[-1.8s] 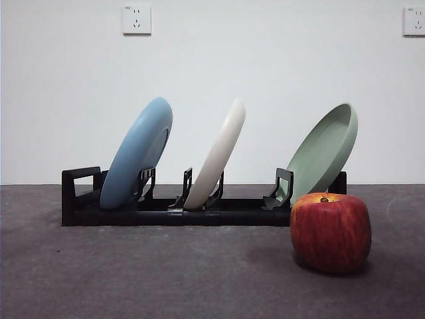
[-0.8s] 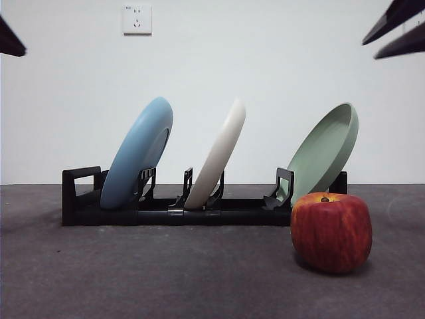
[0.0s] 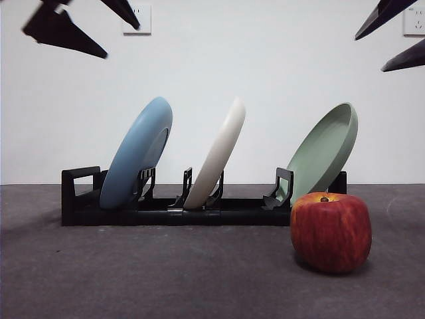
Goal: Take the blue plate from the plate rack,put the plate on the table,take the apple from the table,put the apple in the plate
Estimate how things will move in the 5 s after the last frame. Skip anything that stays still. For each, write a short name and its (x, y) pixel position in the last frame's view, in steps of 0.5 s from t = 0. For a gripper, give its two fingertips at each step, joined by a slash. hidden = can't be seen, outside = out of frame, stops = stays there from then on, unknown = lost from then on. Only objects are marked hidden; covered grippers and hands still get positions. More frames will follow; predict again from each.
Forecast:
blue plate: (137, 153) (137, 153) (137, 153) (145, 134) (135, 70) (123, 38) (120, 191) (135, 252) (137, 259) stops
left gripper: (107, 56)/(139, 29) (134, 106)/(167, 86) (150, 114)/(170, 108) (162, 94)/(173, 95) outside outside (165, 186)/(171, 190) (188, 258)/(185, 266) outside outside outside
right gripper: (355, 38)/(382, 70) (355, 38)/(382, 70) (355, 38)/(382, 70) (358, 45)/(385, 76) (360, 50)/(388, 80) (362, 54)/(391, 83) (366, 58)/(396, 87) (370, 67)/(402, 97) (334, 60)/(380, 100) (293, 148)/(362, 157) (290, 258)/(364, 244)

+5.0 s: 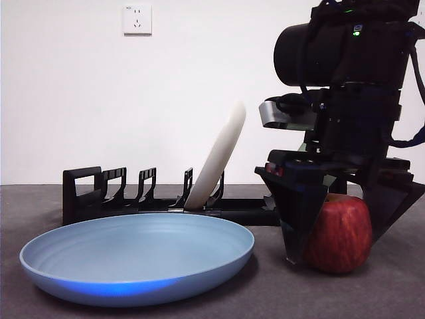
red apple: (331, 233) (283, 140) (209, 180) (152, 215) (148, 226) (138, 227) stops
right gripper: (292, 263)/(366, 249) (245, 157)/(316, 148) (168, 201)/(240, 192) (109, 239)/(181, 229) (107, 224)/(183, 219) (127, 50)/(206, 88) outside outside (383, 47)/(388, 53) (387, 62)/(392, 68) (387, 62)/(392, 68)

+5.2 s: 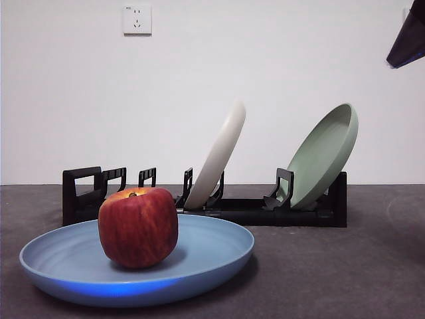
right gripper: (387, 62)/(392, 68) (387, 62)/(392, 68) (392, 59)/(397, 65) (412, 47)/(418, 53) outside outside outside outside outside outside outside

